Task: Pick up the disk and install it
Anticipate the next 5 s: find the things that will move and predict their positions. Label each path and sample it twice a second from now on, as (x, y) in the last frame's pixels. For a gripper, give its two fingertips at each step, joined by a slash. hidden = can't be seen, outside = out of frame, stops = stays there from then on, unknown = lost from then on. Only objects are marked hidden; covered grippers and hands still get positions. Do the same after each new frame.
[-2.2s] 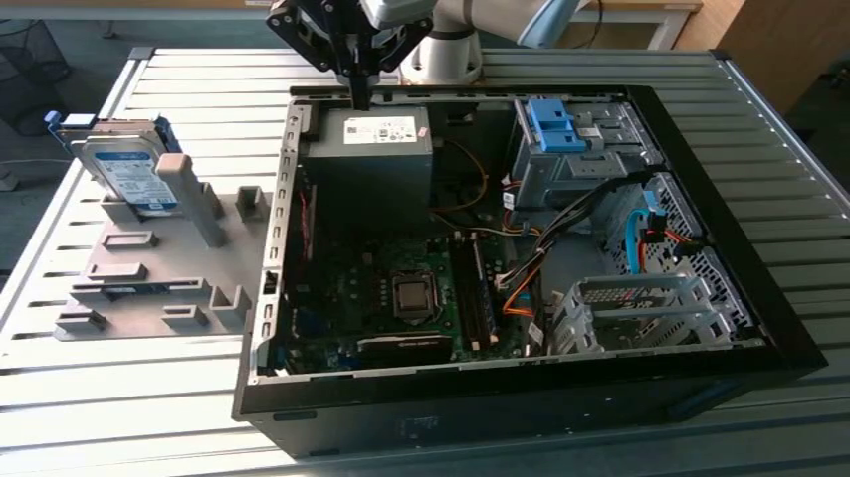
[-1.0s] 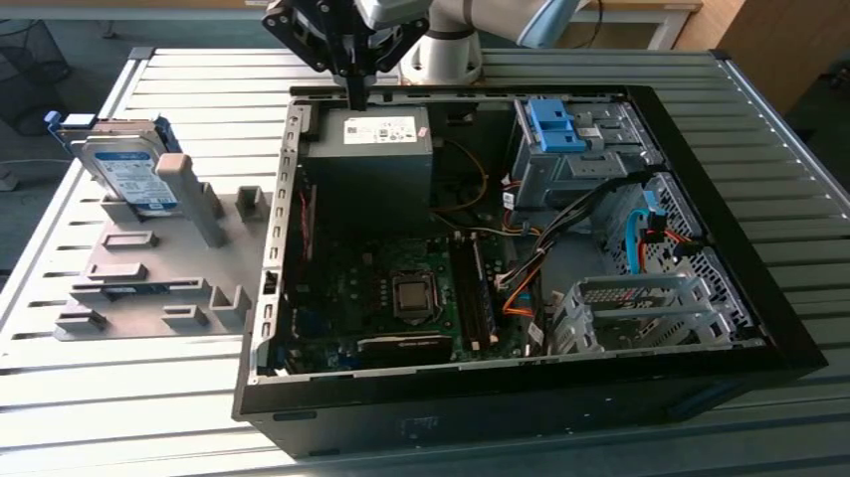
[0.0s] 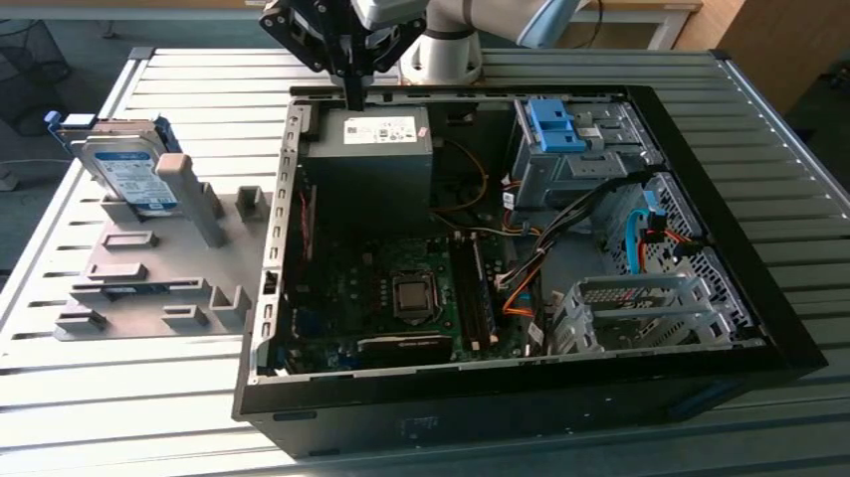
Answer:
gripper: (365, 107)/(365, 107) (364, 107)/(364, 107) (363, 107)/(363, 107) (362, 107)/(361, 107) (361, 107)/(360, 107) (358, 107)/(357, 107) (352, 108)/(351, 108) (347, 108)/(347, 108) stops

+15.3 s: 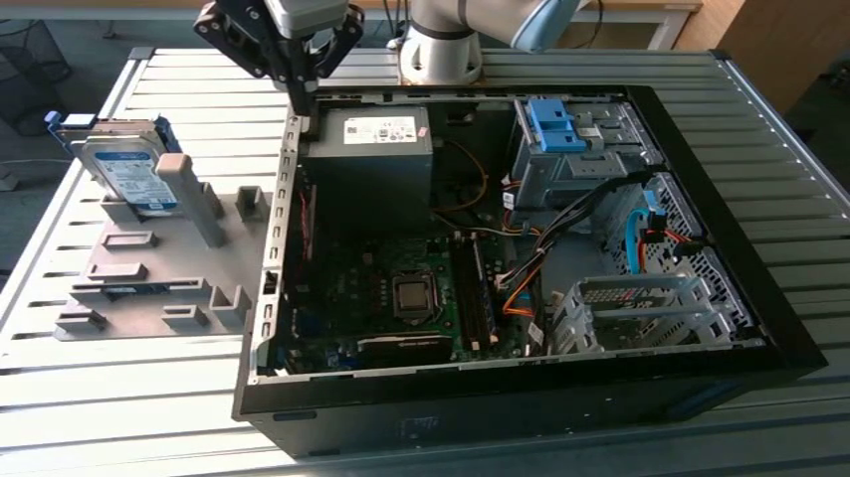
gripper: (314, 112)/(314, 112) (312, 112)/(311, 112) (309, 113)/(308, 113) (306, 113)/(306, 113) (304, 114)/(303, 114) (302, 114)/(301, 114) (300, 114)/(299, 114) (298, 115)/(297, 115) (296, 115)/(295, 115) (293, 115)/(292, 115) (287, 116)/(287, 116)

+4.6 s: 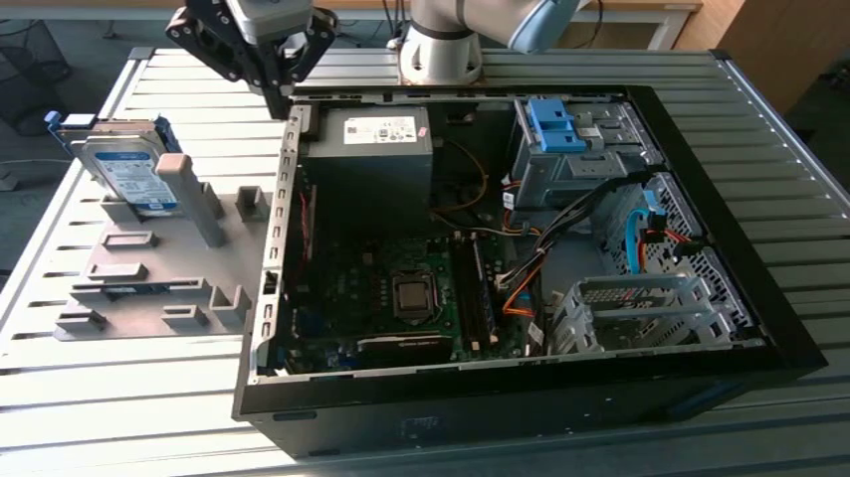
gripper: (292, 116)/(291, 116) (286, 116)/(285, 116) (281, 116)/(280, 116) (276, 117)/(276, 117) (273, 117)/(272, 117) (269, 117)/(269, 117) (266, 118)/(265, 118) (262, 118)/(262, 118) (258, 119)/(257, 119) (254, 119)/(253, 119) (249, 119)/(248, 119)

